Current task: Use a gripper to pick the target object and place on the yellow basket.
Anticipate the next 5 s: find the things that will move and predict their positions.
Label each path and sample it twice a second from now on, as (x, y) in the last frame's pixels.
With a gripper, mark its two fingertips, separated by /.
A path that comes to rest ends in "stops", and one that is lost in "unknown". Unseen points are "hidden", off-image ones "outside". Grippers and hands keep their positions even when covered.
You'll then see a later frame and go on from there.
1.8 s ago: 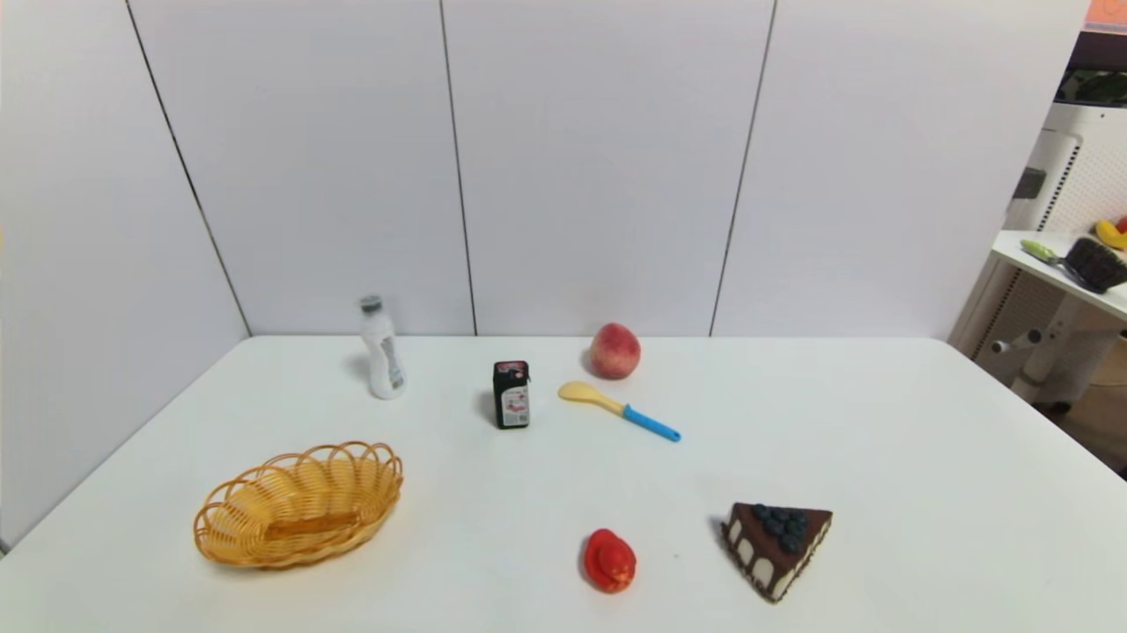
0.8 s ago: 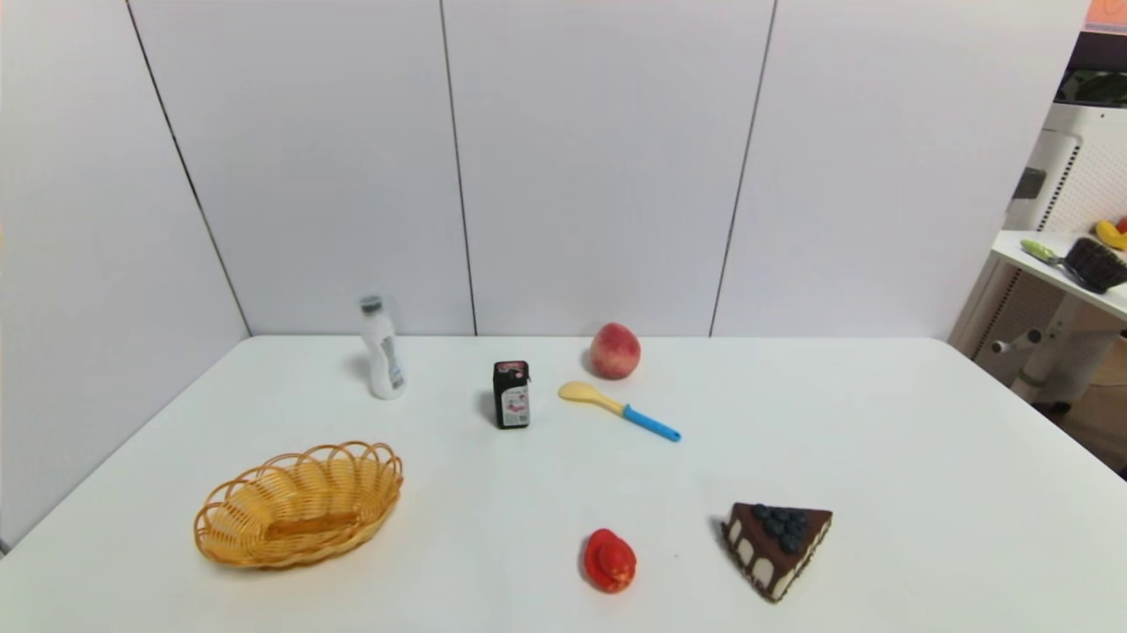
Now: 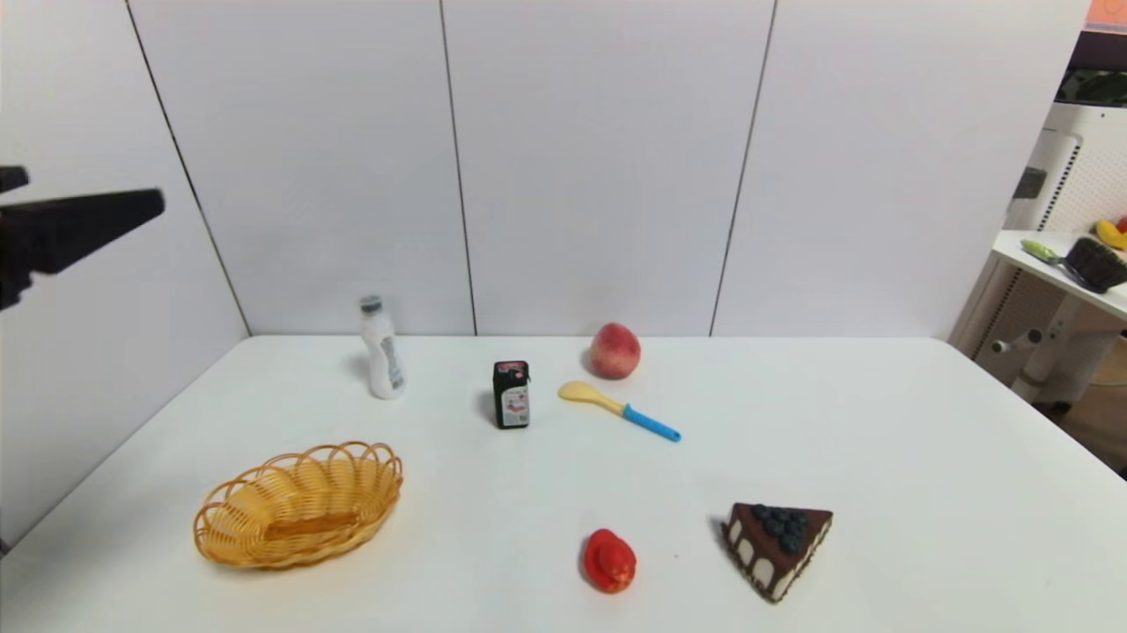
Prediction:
small black carton: (511, 394) (511, 394) (511, 394) (511, 394) (511, 394) (511, 394) (511, 394) (501, 394) (490, 394) (479, 394) (478, 394)
robot's left gripper: (6, 157)/(145, 174) (344, 127)/(420, 150) (519, 180)/(565, 205) (564, 236)/(610, 261) (566, 274)/(613, 300) (578, 288)/(626, 312) (585, 297)/(634, 318) (584, 307)/(633, 326) (584, 319)/(632, 338) (584, 323)/(631, 343) (591, 326)/(626, 341)

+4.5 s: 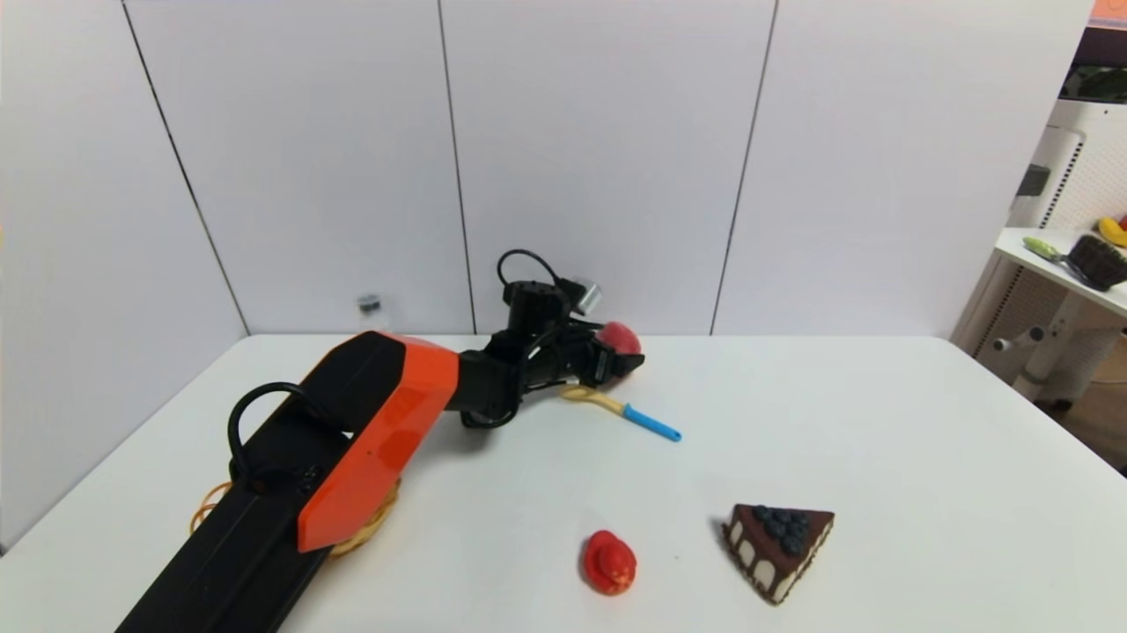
pink peach: (615, 350) (616, 347) (613, 328) (573, 202) (366, 178) (286, 339) (279, 462) (266, 493) (254, 513) stops
robot's left gripper: (584, 323)/(631, 343) (590, 326)/(626, 341) (593, 311)/(627, 325) (549, 179)/(591, 190) (294, 132)/(348, 150) (250, 347)/(302, 365) (245, 448)/(294, 472) (239, 434)/(303, 466) (189, 296)/(275, 331) outside/(134, 338) outside

